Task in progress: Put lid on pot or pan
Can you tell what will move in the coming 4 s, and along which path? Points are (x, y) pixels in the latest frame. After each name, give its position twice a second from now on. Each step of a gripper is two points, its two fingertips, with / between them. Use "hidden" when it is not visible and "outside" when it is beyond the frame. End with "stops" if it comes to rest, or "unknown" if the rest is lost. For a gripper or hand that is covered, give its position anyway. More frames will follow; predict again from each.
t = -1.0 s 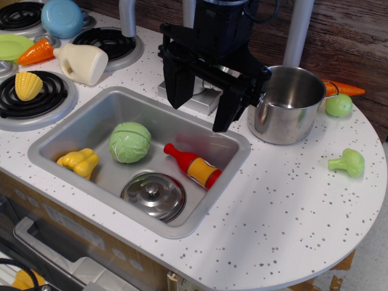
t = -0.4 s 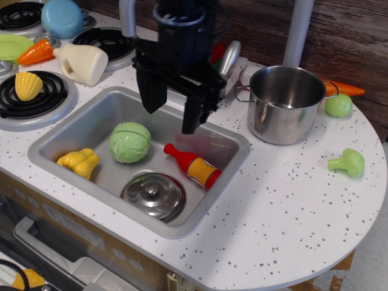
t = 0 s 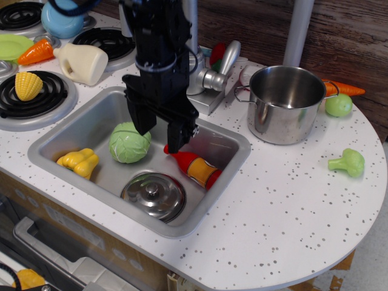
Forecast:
round steel pot lid: (153, 197) (153, 197) (153, 197) (153, 197) (153, 197) (149, 198) (149, 147) (225, 82) (297, 53)
black robot gripper: (143, 134)/(173, 152) (142, 160)/(171, 178) (135, 176)/(163, 193) (135, 184)/(160, 198) (144, 193)/(158, 199) (142, 194)/(153, 199) (144, 138)/(155, 144) (219, 75)/(232, 81) (292, 44)/(307, 51)

